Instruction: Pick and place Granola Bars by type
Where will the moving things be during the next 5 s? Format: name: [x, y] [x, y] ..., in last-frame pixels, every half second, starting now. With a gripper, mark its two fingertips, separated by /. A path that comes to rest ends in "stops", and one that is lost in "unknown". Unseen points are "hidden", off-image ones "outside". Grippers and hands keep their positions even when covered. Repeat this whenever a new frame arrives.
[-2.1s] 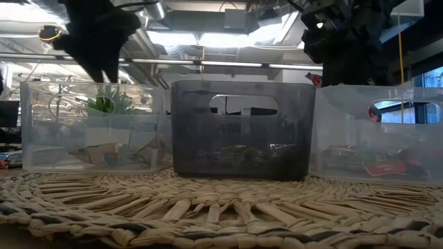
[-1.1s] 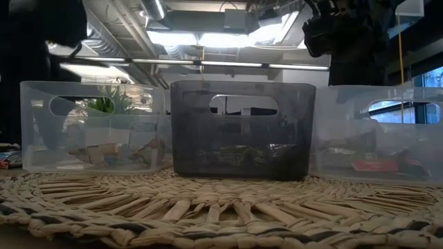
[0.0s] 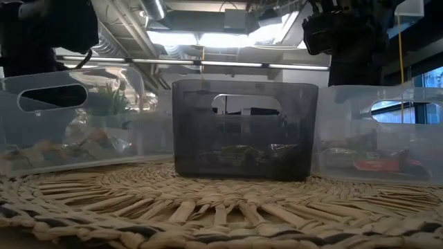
clear plastic bin: [73, 121] [84, 126] [95, 127] [110, 125] [115, 125] [120, 125] stops
dark gray plastic bin: [245, 130] [250, 130] [253, 130] [271, 130] [277, 130] [283, 131] stops
clear plastic bin: [381, 135] [385, 135] [387, 135] [396, 135] [399, 135] [402, 135] stops
woven placemat: [224, 205] [229, 207] [232, 207] [243, 207] [248, 207] [253, 207] stops
red granola bar: [379, 164] [384, 164] [386, 164] [399, 164] [409, 163] [420, 163] stops
robot's left gripper: [41, 163]/[50, 163] [58, 160]/[66, 159] [76, 147]/[85, 145] [89, 144]/[98, 141] [101, 140]/[110, 136] [102, 139]/[111, 136] [93, 118]/[101, 115] outside outside outside outside
robot's right gripper: [332, 90]/[337, 103] [332, 90]/[337, 103] [332, 90]/[337, 103] [331, 90]/[334, 102] [316, 107]/[315, 116] [316, 107]/[314, 116] [304, 72]/[303, 85] outside/[241, 14] outside outside outside

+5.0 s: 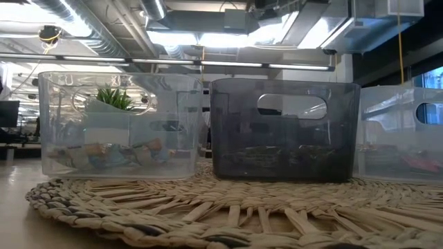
robot's left gripper: outside outside outside outside outside outside outside outside [206, 27]/[210, 12] [230, 63]/[234, 52] [238, 84]/[239, 81]
robot's right gripper: outside outside outside outside outside outside [326, 59]/[332, 69] [376, 104]/[384, 112] [375, 125]/[384, 133] [379, 125]/[388, 134] [372, 117]/[388, 135]

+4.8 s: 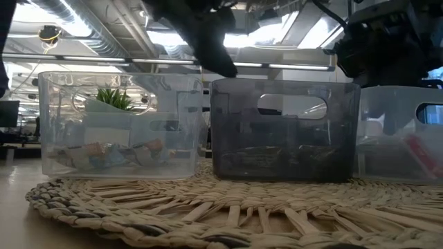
orange and blue granola bar: hidden hidden hidden hidden hidden hidden hidden hidden [190, 60] [167, 90] [158, 133]
robot's left gripper: [233, 77]/[235, 72] [245, 108]/[243, 107] [242, 135]/[241, 133] [245, 152]/[244, 153] [244, 160]/[242, 162] [243, 161]/[242, 163] [234, 147]/[234, 149] [215, 85]/[218, 83] [175, 55]/[185, 49] [148, 98]/[162, 95] [149, 108]/[165, 105]
robot's right gripper: [372, 119]/[387, 134] [349, 67]/[365, 93] [338, 56]/[354, 83] [335, 54]/[351, 81] [333, 53]/[349, 81] [333, 54]/[349, 81] [334, 46]/[347, 75] [336, 47]/[344, 74] [324, 55]/[329, 77] [323, 56]/[326, 78] [327, 55]/[330, 77]

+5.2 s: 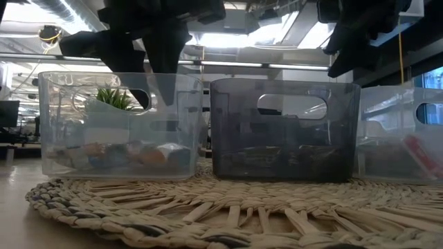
robot's left gripper: [150, 107]/[168, 104] [172, 36]/[184, 26] [149, 14]/[156, 8] [136, 21]/[134, 8] [117, 40]/[113, 28] [118, 65]/[115, 55] [124, 71]/[122, 60] stops
robot's right gripper: [328, 54]/[330, 77] [340, 2]/[330, 31] outside/[328, 4] outside/[301, 10] [326, 10]/[318, 31] [345, 16]/[335, 36] [351, 31]/[341, 50] [344, 47]/[338, 64] [342, 62]/[337, 76] stops

